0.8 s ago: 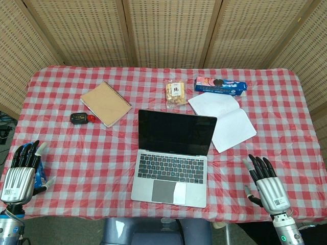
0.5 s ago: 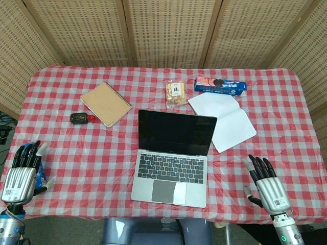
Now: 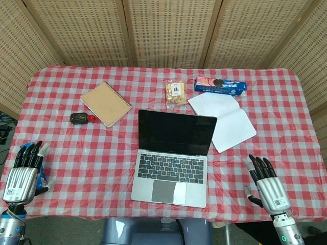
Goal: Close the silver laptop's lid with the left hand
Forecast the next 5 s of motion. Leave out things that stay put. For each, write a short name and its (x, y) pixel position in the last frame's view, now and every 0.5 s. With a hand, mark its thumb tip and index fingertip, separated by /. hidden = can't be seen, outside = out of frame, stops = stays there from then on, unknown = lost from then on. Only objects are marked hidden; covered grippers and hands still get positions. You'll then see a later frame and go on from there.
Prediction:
silver laptop: (173, 158) (173, 158) (173, 158) (173, 158) (173, 158) (173, 158) (173, 158) (173, 158) (173, 160) (173, 164) (173, 172)
left robot hand: (55, 179)/(49, 144) (57, 172)/(55, 141) (68, 157)/(73, 129) (94, 131)/(109, 106) (127, 119)/(145, 102) (150, 116)/(167, 101) (161, 119)/(175, 104) (166, 121)/(178, 110) (168, 121)/(177, 115) (171, 127)/(179, 123) (166, 141)/(177, 137)
right robot hand: (245, 186)/(243, 160) (247, 185)/(245, 159) (249, 183)/(248, 157) (251, 180)/(250, 154) (255, 177)/(255, 152) (260, 176)/(262, 150) (263, 174)/(266, 149) (265, 173)/(268, 148) (265, 173)/(267, 148) (264, 174)/(266, 148) (262, 175)/(264, 149)

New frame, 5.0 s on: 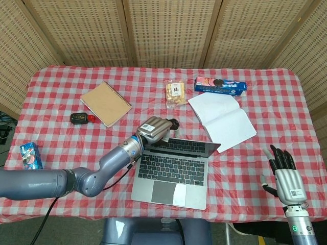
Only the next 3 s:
silver laptop: (173, 172) (172, 176) (172, 179) stops
left robot hand: (166, 141)/(177, 137) (157, 153)/(169, 151) (149, 168)/(162, 167) (146, 184)/(158, 184) (146, 193)/(156, 195) (146, 196)/(155, 197) (149, 187)/(159, 185)
right robot hand: (262, 175)/(264, 149) (260, 176)/(261, 150) (258, 178)/(259, 151) stops

